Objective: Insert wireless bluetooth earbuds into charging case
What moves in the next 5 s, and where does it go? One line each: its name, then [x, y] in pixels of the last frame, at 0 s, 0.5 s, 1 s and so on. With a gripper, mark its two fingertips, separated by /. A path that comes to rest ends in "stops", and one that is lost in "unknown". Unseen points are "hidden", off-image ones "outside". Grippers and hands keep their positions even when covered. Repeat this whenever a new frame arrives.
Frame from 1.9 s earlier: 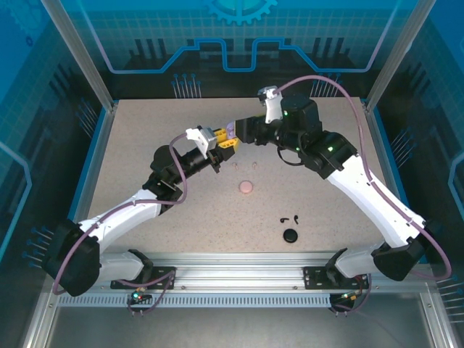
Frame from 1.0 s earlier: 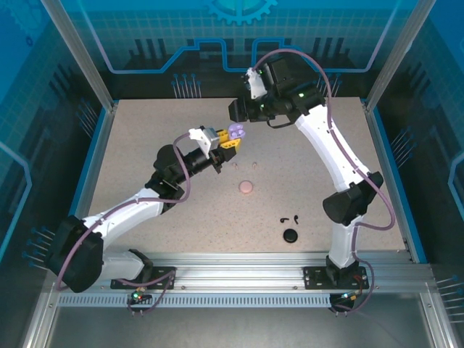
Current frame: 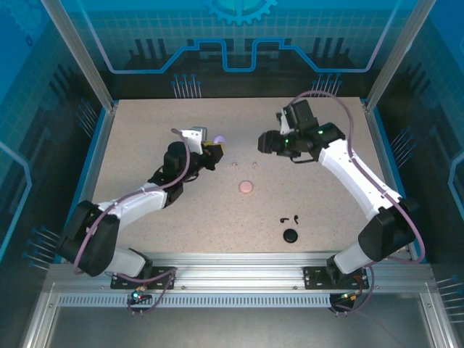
purple charging case: [220, 141] hidden hidden hidden [198, 167] stops
robot's left gripper: [216, 141]/[220, 142] [204, 162]/[208, 161] [191, 167]/[200, 161] [174, 154]/[194, 144] [158, 140]/[179, 129] [155, 139]/[175, 126] [165, 140]/[185, 128] [195, 153]/[217, 145] [198, 156]/[220, 148] stops
robot's right gripper: [262, 144]/[277, 148] [254, 165]/[269, 169] [248, 172]/[266, 175] [250, 172]/[275, 176] [243, 174]/[268, 178] [238, 180]/[259, 184] [247, 189]/[270, 194] [281, 218]/[306, 225] [283, 230]/[305, 237] [280, 232]/[298, 237] [279, 233]/[296, 237]

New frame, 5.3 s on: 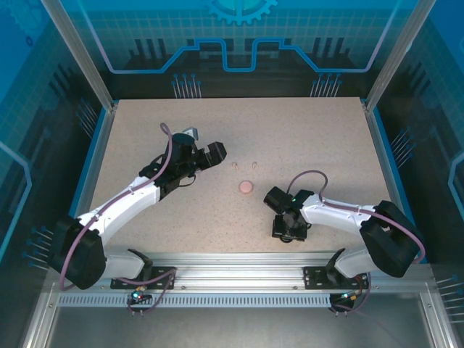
black charging case: [286, 236] [262, 220] [238, 204] [226, 190] [222, 178] [221, 173] [221, 174] [220, 174] stops
robot's left gripper: [199, 156]/[220, 148] [196, 158]/[218, 149] [176, 182]/[195, 169] [182, 191]/[197, 178] [199, 188]/[215, 179] [207, 179]/[218, 174] [211, 178]/[220, 174] [213, 176]/[219, 172] [213, 174]/[220, 171] [215, 173]/[219, 170] [216, 172]/[219, 170]
robot's right gripper: [279, 234]/[293, 237] [267, 229]/[279, 230] [228, 205]/[239, 206] [218, 178]/[229, 182] [217, 170]/[226, 177] [216, 169]/[224, 177] [217, 171]/[225, 179] [215, 170]/[223, 178] stops

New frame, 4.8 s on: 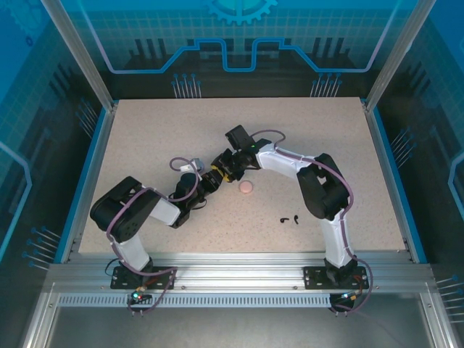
black charging case: [219, 173] [218, 170] [232, 167] [242, 165] [243, 165] [243, 166] [244, 165] [245, 164] [244, 163] [247, 157] [250, 149]
robot's left gripper: [216, 172]/[219, 170] [216, 171]/[219, 169] [230, 165]/[232, 164] [241, 164]/[244, 164] [243, 164]/[245, 165] [242, 165]/[244, 165] [243, 164]/[245, 164] [245, 163]/[247, 163] [244, 162]/[246, 162] [242, 162]/[251, 162] [230, 131]/[243, 136]
robot's right gripper: [215, 168]/[221, 176] [216, 159]/[228, 175] [251, 149]/[265, 163] [258, 163]/[271, 168] [250, 165]/[260, 168] [258, 166]/[267, 171] [255, 163]/[261, 166] [251, 166]/[255, 168] [250, 164]/[251, 164] [251, 159]/[251, 159] [258, 145]/[258, 145]

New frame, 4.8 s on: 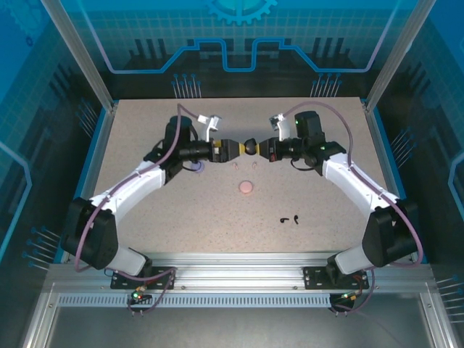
black charging case: [250, 147] [251, 151] [250, 151] [249, 151] [248, 151] [248, 151] [248, 152] [249, 152] [242, 151] [235, 146] [234, 141]
robot's left gripper: [231, 145]/[244, 146] [237, 141]/[247, 144] [242, 153]/[247, 154] [247, 157]/[251, 158] [247, 157]/[251, 158] [246, 153]/[249, 154] [247, 156]/[250, 156] [248, 156]/[249, 157] [242, 158]/[244, 159] [230, 145]/[233, 147] [232, 140]/[236, 142]
robot's right gripper: [257, 148]/[257, 148] [258, 149]/[258, 149] [255, 150]/[255, 150] [254, 149]/[254, 149] [253, 149]/[253, 149] [253, 148]/[253, 148] [254, 150]/[254, 150] [255, 150]/[255, 150] [265, 135]/[276, 132] [277, 174]/[292, 177] [272, 213]/[289, 215]

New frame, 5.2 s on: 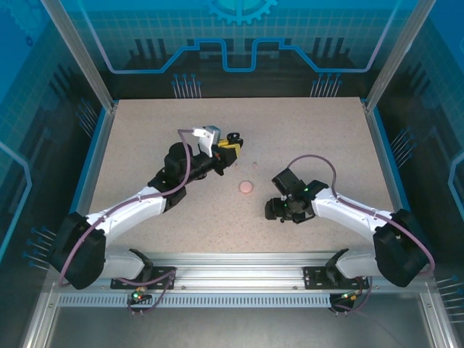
black charging case: [234, 140] [234, 141] [233, 142] [233, 142] [233, 143] [234, 143] [235, 144] [239, 143] [243, 140] [247, 138] [250, 135]
robot's left gripper: [233, 141]/[237, 143] [232, 143]/[235, 145] [232, 144]/[236, 146] [232, 144]/[236, 146] [232, 144]/[236, 146] [232, 145]/[236, 147] [234, 147]/[238, 149] [236, 146]/[240, 148] [238, 144]/[242, 147] [244, 140]/[248, 145] [248, 136]/[252, 140]
robot's right gripper: [271, 213]/[288, 215] [268, 213]/[285, 214] [266, 218]/[283, 220] [268, 219]/[285, 220] [272, 220]/[285, 220] [275, 221]/[283, 221] [275, 221]/[280, 221] [277, 221]/[279, 221] [278, 203]/[280, 204] [282, 143]/[285, 144] [272, 115]/[275, 115]

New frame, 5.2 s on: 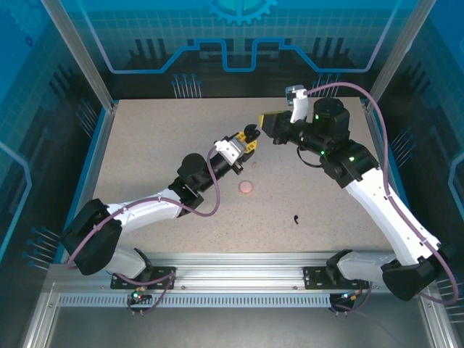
robot's right gripper: [262, 115]/[265, 114] [253, 125]/[255, 124] [253, 126]/[255, 125] [252, 128]/[254, 128] [253, 133]/[255, 132] [248, 131]/[260, 127] [283, 111]/[300, 116] [292, 197]/[307, 203] [293, 213]/[304, 217] stops

